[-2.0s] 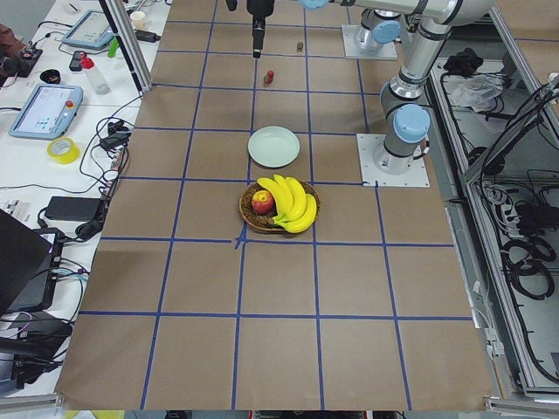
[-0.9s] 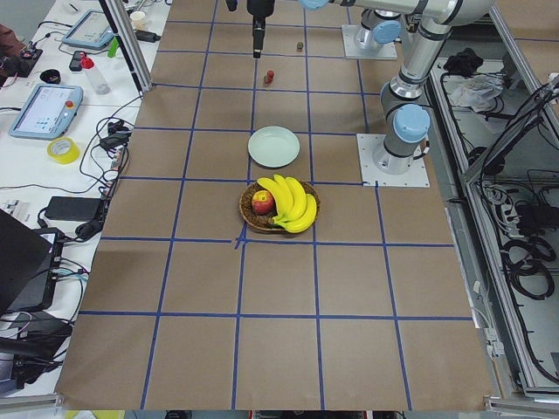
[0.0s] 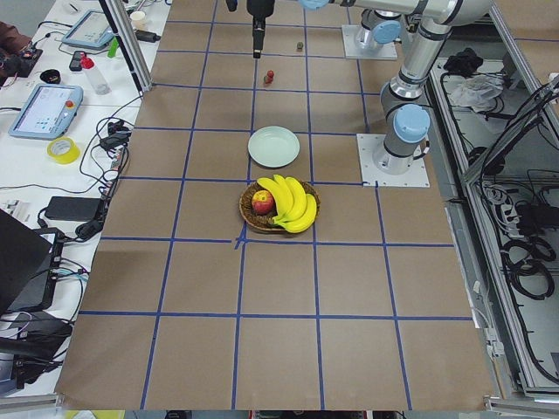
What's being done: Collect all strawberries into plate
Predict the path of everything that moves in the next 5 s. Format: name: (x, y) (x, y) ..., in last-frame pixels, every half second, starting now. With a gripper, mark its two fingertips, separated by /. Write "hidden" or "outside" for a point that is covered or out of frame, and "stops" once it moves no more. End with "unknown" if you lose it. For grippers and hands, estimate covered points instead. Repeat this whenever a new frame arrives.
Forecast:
robot's right gripper: outside outside outside outside outside outside (255, 4)/outside (257, 51)/(255, 39) (262, 77)/(259, 66) (266, 86)/(263, 76) (269, 87)/(266, 80)

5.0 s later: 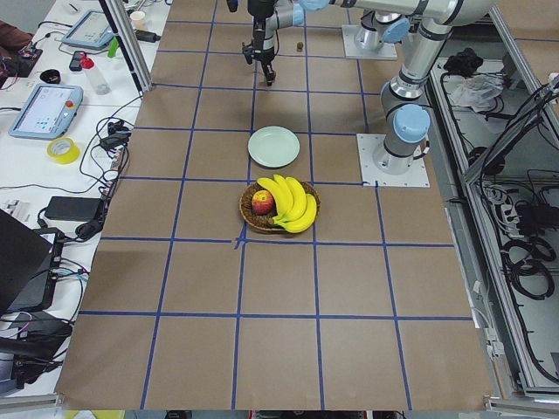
red strawberry: (267, 79) (268, 82) (271, 94) (272, 97) stops
red strawberry: (273, 74) (273, 74) (273, 74) (273, 74) (273, 74) (273, 74) (273, 74) (272, 73) (271, 80) (271, 88) (271, 93)
robot's right gripper: (269, 87)/(267, 81) (267, 88)/(265, 84) (272, 102)/(271, 99) (273, 103)/(271, 96) (266, 77)/(264, 65) (272, 77)/(271, 65) (275, 82)/(274, 72) (272, 80)/(272, 75) (270, 90)/(270, 86) (272, 96)/(271, 89) (274, 72)/(272, 61)

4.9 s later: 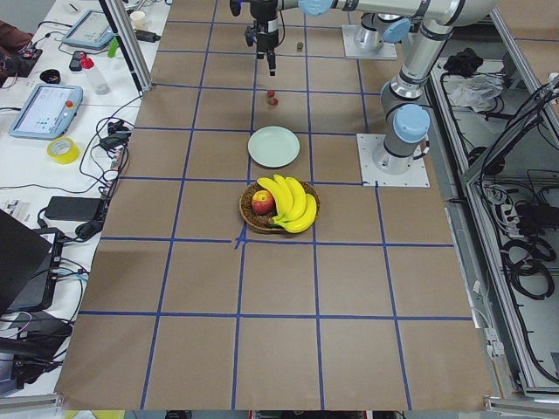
red strawberry: (273, 101) (273, 101) (273, 101) (273, 101) (273, 101) (273, 101) (273, 101) (273, 101) (271, 100) (265, 105) (258, 125)
red strawberry with green top: (300, 45) (300, 45) hidden hidden hidden (287, 36) (285, 41) (282, 44) hidden hidden hidden
robot's left gripper: (260, 59)/(261, 40) (256, 62)/(257, 43) (255, 77)/(257, 58) (261, 99)/(264, 81) (267, 106)/(270, 90) (271, 107)/(274, 92) (273, 108)/(276, 94) (273, 109)/(276, 99) (273, 106)/(274, 100) (263, 108)/(264, 103) (256, 130)/(257, 124)
robot's right gripper: (272, 78)/(271, 67) (283, 54)/(282, 42) (295, 52)/(293, 40) (300, 54)/(298, 44) (299, 51)/(298, 49) (289, 44)/(289, 43) (286, 49)/(286, 45) (281, 53)/(280, 45) (284, 55)/(283, 50) (282, 54)/(281, 50) (270, 57)/(270, 53)

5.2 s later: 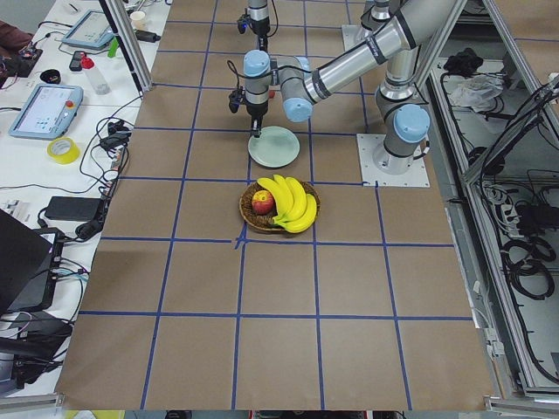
red strawberry: (256, 133) (263, 146) (264, 151) stops
robot's left gripper: (257, 137)/(258, 131) (266, 151)/(267, 146) (268, 157)/(270, 148) (265, 160)/(268, 142) (261, 146)/(264, 128) (256, 122)/(255, 105) (260, 114)/(257, 98) (262, 114)/(259, 100) (262, 110)/(261, 103) (260, 108)/(260, 102) (256, 121)/(257, 116)
robot's right gripper: (266, 63)/(266, 59) (259, 84)/(260, 80) (264, 99)/(265, 95) (266, 94)/(267, 84) (265, 51)/(265, 38) (266, 11)/outside outside stops

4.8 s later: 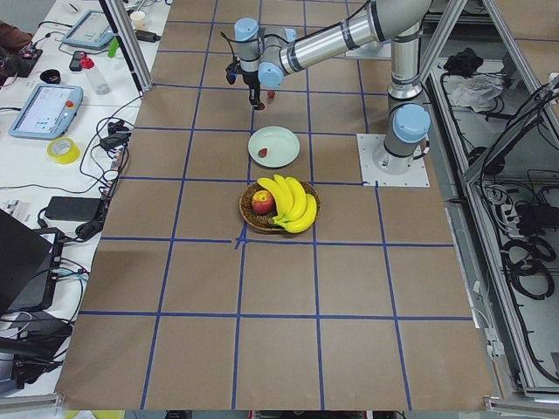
red strawberry: (271, 93) hidden hidden hidden hidden hidden hidden (272, 94) (269, 95) (263, 95) (256, 94)
red strawberry with green top: (259, 106) (265, 129) (269, 147) stops
robot's left gripper: (257, 111)/(257, 106) (260, 136)/(262, 131) (267, 150)/(269, 144) (265, 140)/(268, 125) (269, 112)/(269, 97) (272, 108)/(269, 93) (272, 103)/(268, 89) (273, 103)/(269, 88) (274, 102)/(271, 92) (273, 98)/(272, 92) (261, 95)/(260, 89)

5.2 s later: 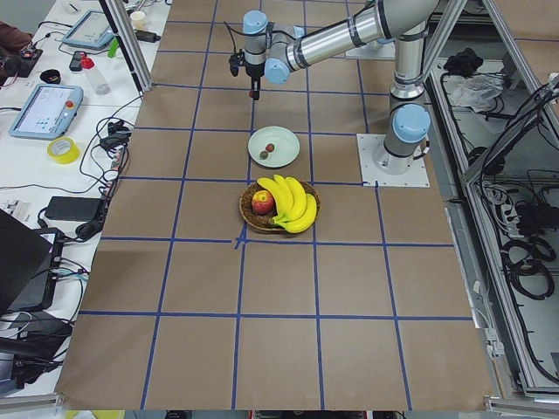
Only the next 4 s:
red strawberry: (253, 94) (256, 112) (259, 130) (261, 141) stops
robot's left gripper: (256, 102)/(256, 96) (253, 128)/(254, 122) (264, 142)/(265, 136) (261, 141)/(263, 127) (255, 107)/(258, 89) (259, 72)/(265, 55) (261, 63)/(267, 47) stops

